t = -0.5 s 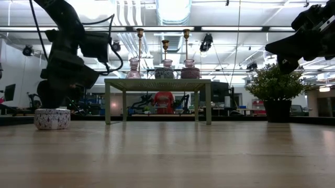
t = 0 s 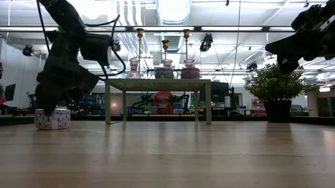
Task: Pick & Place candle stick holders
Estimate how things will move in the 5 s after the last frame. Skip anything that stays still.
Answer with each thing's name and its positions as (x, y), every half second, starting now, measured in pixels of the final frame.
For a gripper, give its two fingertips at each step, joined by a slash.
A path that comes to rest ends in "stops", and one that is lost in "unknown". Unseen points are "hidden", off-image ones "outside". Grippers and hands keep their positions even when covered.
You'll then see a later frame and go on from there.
white speckled candle tin: (52, 119) (53, 119) (53, 119) (53, 119) (53, 119) (53, 119) (61, 101) (78, 70) (105, 50) (114, 56) (128, 65)
robot's left gripper: (40, 121)/(43, 111) (47, 121)/(50, 116) (48, 123)/(49, 119) (47, 125)/(48, 122) (45, 125)/(46, 122) (44, 124)/(46, 121) (53, 108)/(56, 103) (70, 79)/(77, 69) (99, 58)/(110, 48) (108, 64)/(122, 56) (122, 71)/(135, 66)

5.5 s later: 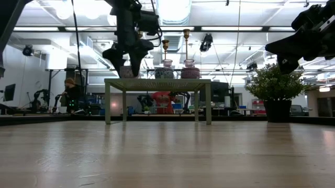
robot's left gripper: (122, 78)/(135, 75) (122, 78)/(135, 76) (125, 79)/(138, 76) (127, 79)/(139, 76) (125, 79)/(139, 75) (127, 71)/(140, 68) (129, 47)/(140, 40) (125, 30)/(129, 17) (106, 24)/(94, 0) (93, 32)/(78, 12) (94, 42)/(84, 27)

